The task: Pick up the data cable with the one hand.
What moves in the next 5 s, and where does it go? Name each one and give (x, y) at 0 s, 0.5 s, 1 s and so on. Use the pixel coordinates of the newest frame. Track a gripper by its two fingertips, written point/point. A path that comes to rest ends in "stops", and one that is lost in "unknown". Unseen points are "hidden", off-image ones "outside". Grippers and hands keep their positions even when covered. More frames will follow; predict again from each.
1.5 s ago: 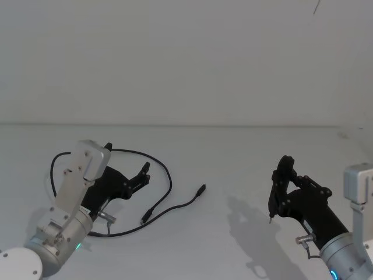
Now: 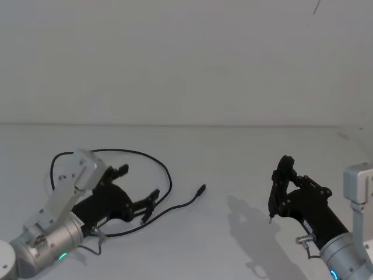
black data cable: (124, 191) (124, 191) (124, 191) (122, 189) (121, 186) (121, 184) (125, 185) (128, 185) (130, 187) (131, 189) (131, 190)
black test pen: (280, 185) (280, 185) (280, 185) (280, 185) (280, 185) (280, 185) (279, 183) (279, 181) (267, 165) (258, 155) (250, 148)
left gripper: (126, 167)/(158, 191) (142, 194)/(167, 222) (152, 198)/(173, 220) (155, 195)/(169, 211) (159, 192)/(166, 201) (161, 190)/(163, 195) (159, 194)/(161, 200) (156, 198)/(158, 205) (156, 201)/(158, 208) (156, 204)/(158, 211) (156, 205)/(158, 212)
right gripper: (277, 174)/(290, 171) (277, 174)/(290, 171) (277, 174)/(290, 171) (277, 174)/(290, 171) (277, 174)/(290, 171) (277, 173)/(290, 171) (276, 172)/(289, 169) (276, 170)/(289, 167) (265, 153)/(278, 152) (256, 142)/(269, 141) (249, 134)/(262, 134)

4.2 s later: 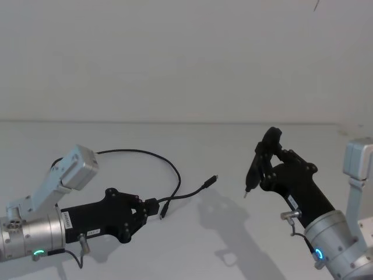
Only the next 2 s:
black test pen: (262, 159) (255, 152) (247, 145) (241, 144) (239, 144)
right gripper: (261, 146)/(274, 145) (253, 139)/(266, 138) (246, 131)/(259, 131) (240, 130)/(253, 130) (238, 130)/(250, 130)

